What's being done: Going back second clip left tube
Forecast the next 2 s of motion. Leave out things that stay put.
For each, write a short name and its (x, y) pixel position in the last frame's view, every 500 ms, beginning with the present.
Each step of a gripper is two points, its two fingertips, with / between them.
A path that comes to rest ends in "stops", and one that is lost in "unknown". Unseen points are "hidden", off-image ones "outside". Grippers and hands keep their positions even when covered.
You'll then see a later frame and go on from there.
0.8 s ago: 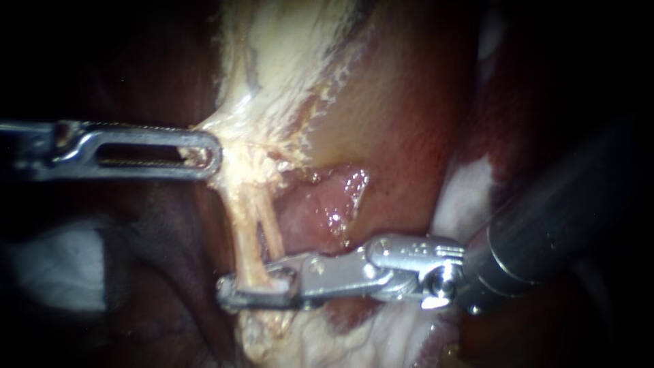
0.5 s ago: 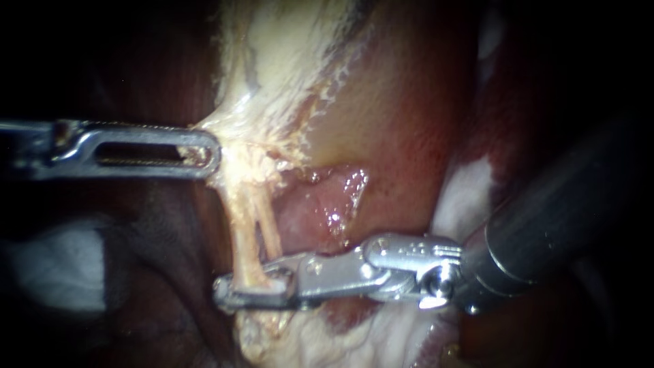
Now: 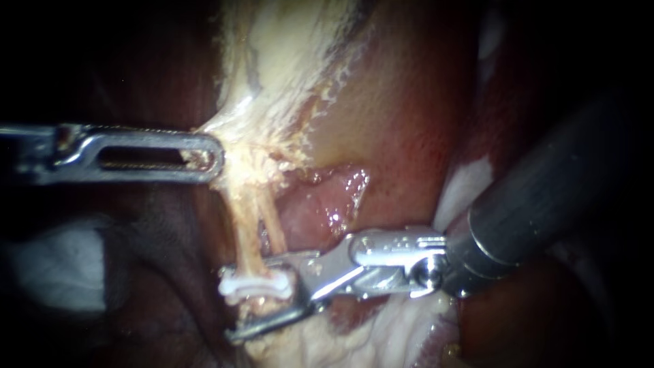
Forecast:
white surgical clip: (255, 285) (257, 284) (258, 283) (259, 283) (276, 288)
pale gallbladder with two tubes: (278, 111) (278, 112) (279, 113) (280, 114) (292, 116)
left gripper: (223, 160)/(218, 152) (223, 162)/(218, 154) (224, 163)/(219, 155) (225, 164)/(219, 155) (255, 173)/(250, 165)
right gripper: (224, 272)/(229, 336) (263, 260)/(271, 327) (302, 248)/(313, 318) (368, 215)/(379, 292) (404, 192)/(415, 272)

